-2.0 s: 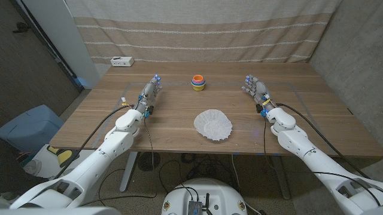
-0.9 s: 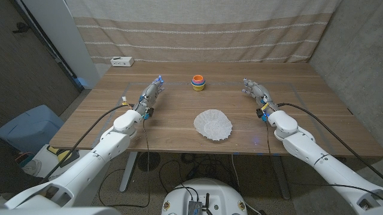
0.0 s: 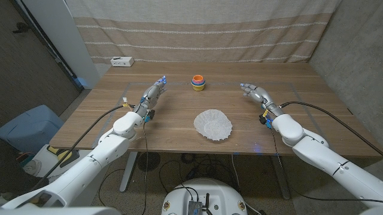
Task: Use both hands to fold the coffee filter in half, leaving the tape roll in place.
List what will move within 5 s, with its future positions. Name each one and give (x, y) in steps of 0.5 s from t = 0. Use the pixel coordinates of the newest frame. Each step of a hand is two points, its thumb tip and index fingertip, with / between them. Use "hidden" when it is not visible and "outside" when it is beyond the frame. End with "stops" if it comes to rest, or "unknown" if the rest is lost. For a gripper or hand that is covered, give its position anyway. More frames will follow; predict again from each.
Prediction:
left robot hand: (166, 90)/(165, 81) (168, 90)/(166, 81) (169, 90)/(167, 81) (170, 91)/(168, 82) (171, 91)/(169, 82) (172, 91)/(170, 83) (172, 92)/(171, 83) (173, 92)/(171, 84) stops
right robot hand: (244, 95)/(241, 85) (242, 94)/(239, 88) (240, 96)/(237, 90) (237, 99)/(235, 94) (235, 103)/(232, 98) (232, 108)/(228, 103) (229, 114)/(225, 108) (227, 119)/(222, 113) (227, 124)/(220, 118) (225, 128)/(221, 120) (223, 132)/(223, 122)

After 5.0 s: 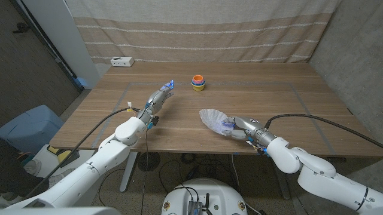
left robot hand: (174, 94)/(172, 87) (175, 96)/(176, 91) (177, 98)/(180, 96) (181, 102)/(186, 102) (188, 107)/(194, 107) (194, 111)/(200, 111) (202, 114)/(207, 114) (209, 116)/(213, 116) (212, 116)/(217, 116) (214, 119)/(220, 119) (216, 122)/(220, 121)
right robot hand: (223, 132)/(223, 122) (224, 131)/(223, 122) (226, 130)/(223, 122) (226, 130)/(223, 121) (227, 129)/(224, 121) (227, 129)/(225, 120) (228, 128)/(225, 120) (228, 128)/(226, 120) (229, 128)/(227, 120) (230, 128)/(228, 121) (233, 124)/(231, 118)

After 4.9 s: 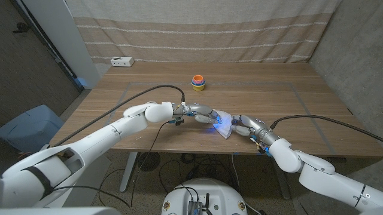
right robot hand: (230, 127)/(229, 121) (241, 113)/(240, 107) (240, 112)/(239, 104) (234, 118)/(233, 110) (231, 122)/(230, 116) stops

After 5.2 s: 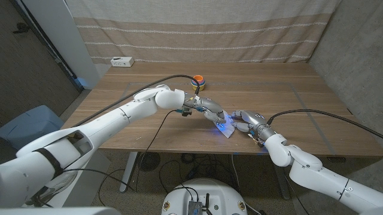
left robot hand: (220, 122)/(224, 122) (220, 113)/(219, 113) (218, 113)/(218, 114) (216, 113)/(217, 114) (215, 108)/(218, 109) (215, 99)/(219, 99) (211, 91)/(215, 90) (205, 83)/(209, 81) (199, 75)/(202, 72) (188, 72)/(190, 67) (177, 72)/(178, 65)
right robot hand: (231, 124)/(230, 116) (231, 123)/(229, 116) (231, 122)/(229, 116) (230, 121)/(229, 115) (230, 121)/(229, 114) (230, 120)/(229, 114) (232, 114)/(230, 108) (233, 108)/(232, 101) (236, 102)/(235, 94) (241, 93)/(240, 87) (244, 89)/(244, 82)

